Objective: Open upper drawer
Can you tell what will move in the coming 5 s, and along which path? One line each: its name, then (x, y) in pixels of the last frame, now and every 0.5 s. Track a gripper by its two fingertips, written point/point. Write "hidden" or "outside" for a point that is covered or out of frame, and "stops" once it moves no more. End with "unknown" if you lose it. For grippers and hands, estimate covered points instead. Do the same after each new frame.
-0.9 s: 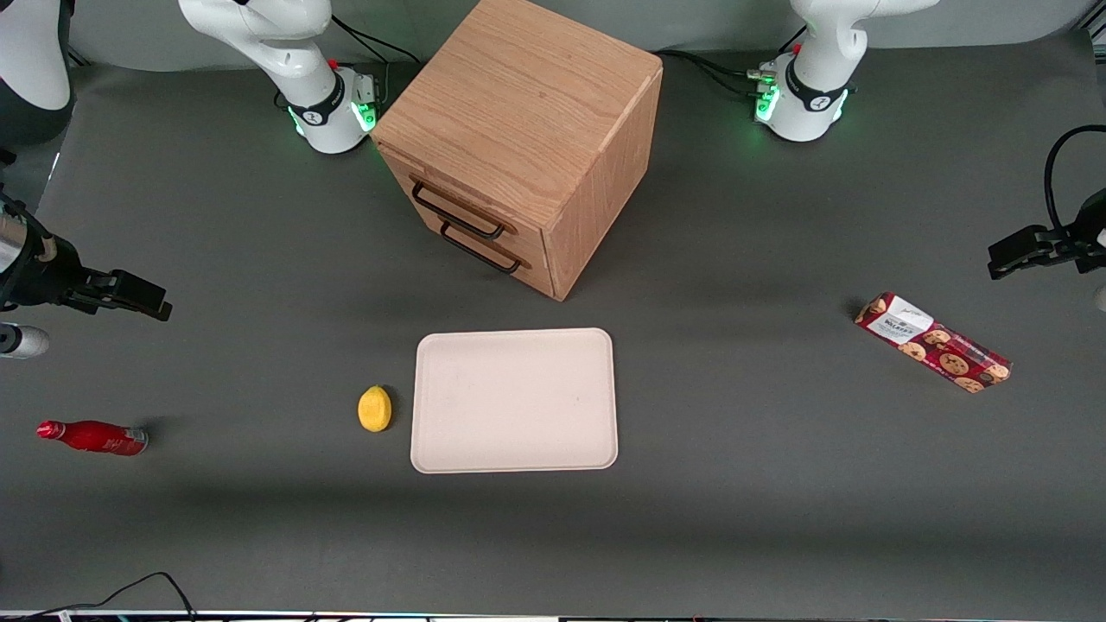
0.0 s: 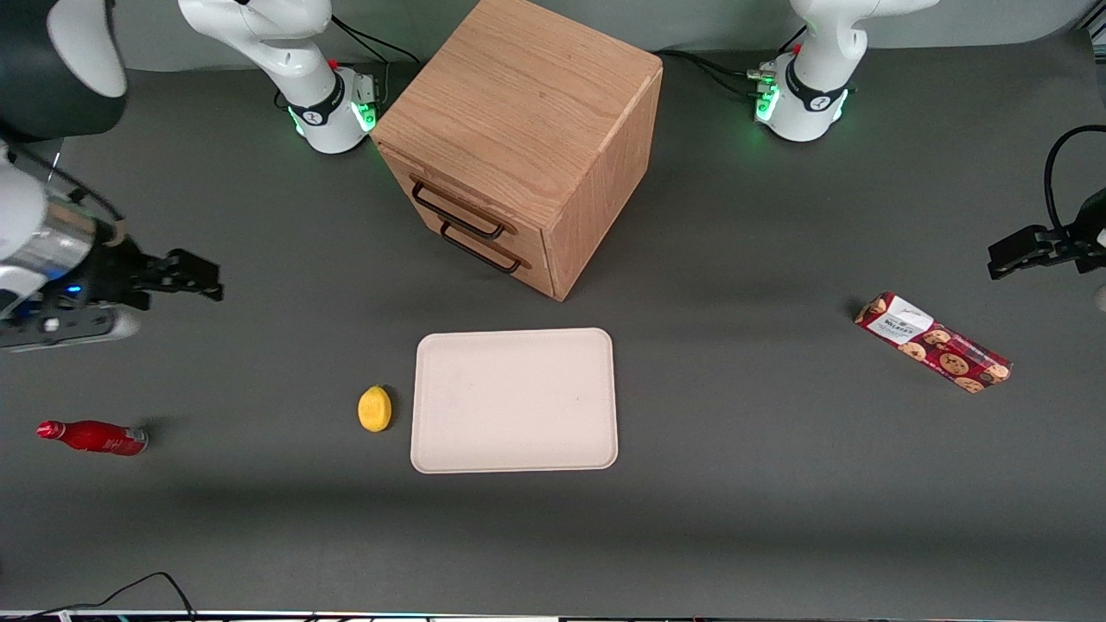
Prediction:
gripper: (150, 303)/(217, 296) (279, 281)/(337, 250) (355, 255)/(402, 215) (395, 252)/(436, 213) (410, 251)/(449, 212) (416, 254)/(454, 216) (418, 252)/(456, 214) (417, 249)/(455, 212) (422, 257)/(459, 221) (422, 262)/(459, 226) (414, 271)/(451, 235)

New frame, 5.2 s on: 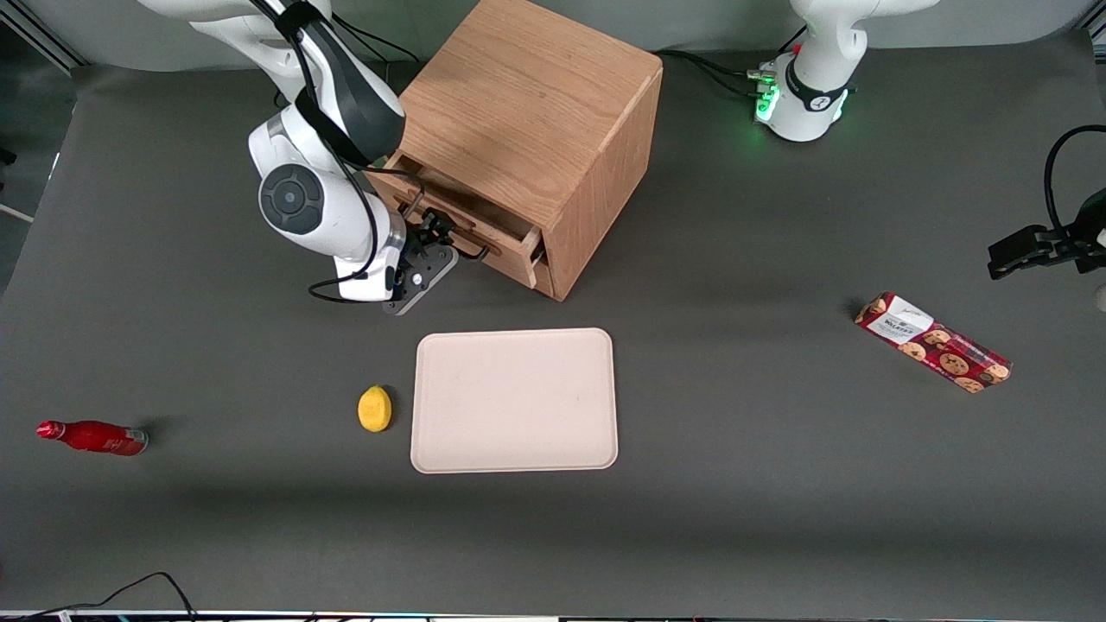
wooden upper drawer with black handle: (486, 161) (475, 178) (463, 198) (449, 218) (439, 233) (429, 248) (421, 260) stops
gripper: (411, 276)/(448, 240) (400, 290)/(438, 255) (380, 313)/(420, 279) (360, 331)/(401, 297) (347, 345)/(389, 312) (327, 360)/(372, 329) (312, 372)/(357, 342) (305, 377)/(351, 347) (303, 375)/(349, 345) (282, 364)/(330, 332) (140, 346)/(202, 332)

